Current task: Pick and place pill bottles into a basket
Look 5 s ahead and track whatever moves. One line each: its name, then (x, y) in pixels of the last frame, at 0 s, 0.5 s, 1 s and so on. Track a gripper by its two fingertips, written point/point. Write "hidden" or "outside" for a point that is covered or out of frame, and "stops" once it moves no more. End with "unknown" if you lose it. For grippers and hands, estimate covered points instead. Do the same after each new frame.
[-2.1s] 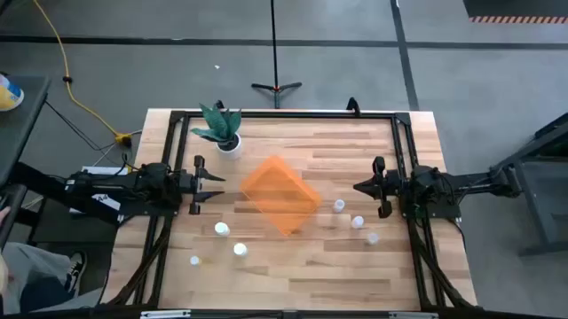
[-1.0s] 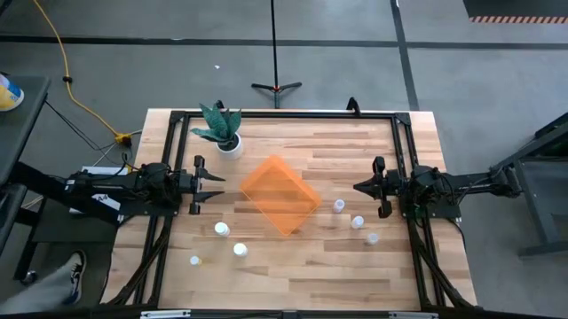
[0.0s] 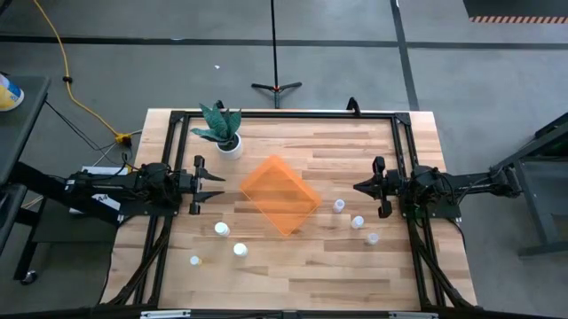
robot's right gripper: (353, 187)/(353, 186) (353, 187)/(353, 186) (353, 187)/(353, 186) (353, 186)/(353, 186) (353, 186)/(353, 186) (354, 185)/(354, 185) (356, 171)/(356, 170) (358, 168)/(360, 157) (334, 184)/(335, 172) (330, 199)/(332, 187) (331, 211)/(332, 198)

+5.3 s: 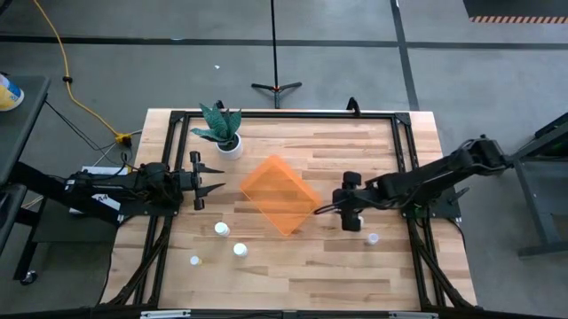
small white pill bottle: (338, 206) hidden hidden hidden (310, 200) (304, 197) (309, 200) stops
robot's right gripper: (334, 211)/(334, 197) (334, 213)/(335, 199) (336, 212)/(337, 199) (335, 210)/(336, 203) (310, 203)/(310, 195) (304, 201)/(305, 194) (309, 204)/(309, 197) (308, 204)/(308, 196) (305, 202)/(306, 190) (332, 210)/(335, 198) (351, 223)/(354, 210)

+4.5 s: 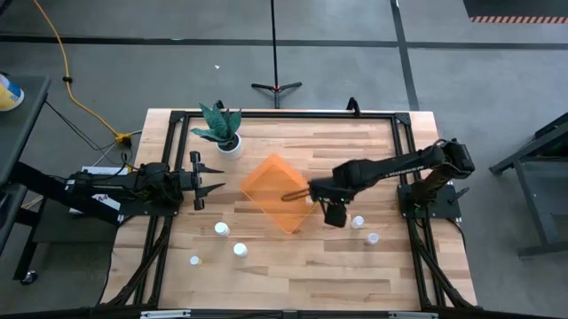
small white pill bottle: (357, 222) hidden hidden hidden hidden hidden (294, 205) hidden (301, 205) stops
robot's right gripper: (332, 210)/(335, 198) (351, 223)/(354, 210) (356, 225)/(359, 211) (358, 228)/(362, 215) (356, 228)/(358, 217) (348, 229)/(349, 222) (302, 213)/(302, 205) (292, 206)/(292, 199) (300, 209)/(300, 201) (301, 209)/(301, 200) (299, 207)/(299, 197)

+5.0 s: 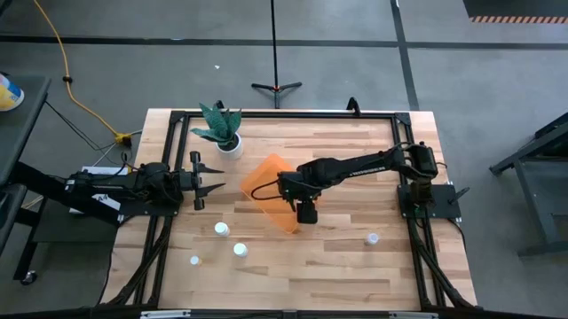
robot's right gripper: (299, 207)/(299, 197) (323, 216)/(325, 205) (364, 241)/(368, 230) (374, 240)/(379, 229) (370, 242)/(373, 232) (372, 244)/(376, 233) (377, 245)/(380, 234) (378, 244)/(380, 235) (377, 244)/(378, 237) (325, 243)/(326, 236) (295, 200)/(295, 193)

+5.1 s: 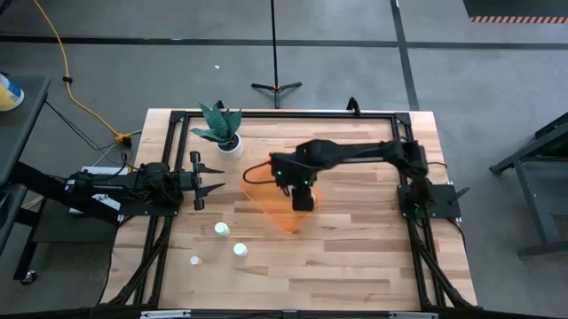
robot's left gripper: (224, 171)/(225, 184) (224, 171)/(225, 184) (224, 171)/(225, 184) (224, 171)/(225, 184) (224, 171)/(225, 184) (224, 171)/(225, 184) (224, 171)/(225, 184) (224, 171)/(225, 184) (224, 171)/(225, 184) (224, 176)/(223, 189) (242, 181)/(240, 194)
robot's right gripper: (296, 195)/(296, 188) (309, 190)/(310, 183) (313, 190)/(313, 182) (319, 188)/(320, 179) (294, 181)/(294, 171) (307, 201)/(307, 192) (345, 189)/(346, 180) (358, 188)/(359, 179) stops

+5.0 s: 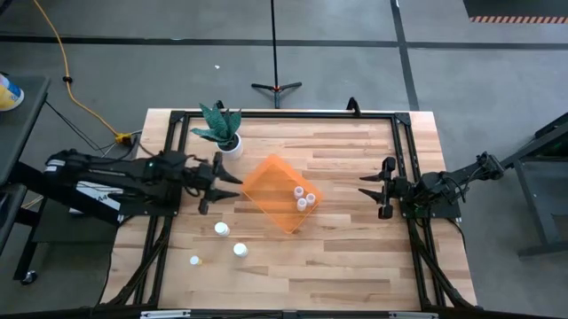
wide white pill bottle: (222, 229) (222, 229) (222, 229) hidden hidden hidden hidden hidden hidden hidden (257, 206)
robot's left gripper: (242, 181)/(240, 194) (261, 198)/(257, 214) (218, 207)/(228, 217) (208, 215)/(221, 224) (217, 221)/(227, 234) (219, 218)/(228, 231) (213, 218)/(221, 232) (216, 217)/(222, 232) (219, 217)/(225, 231) (219, 221)/(222, 231) (242, 203)/(243, 216)

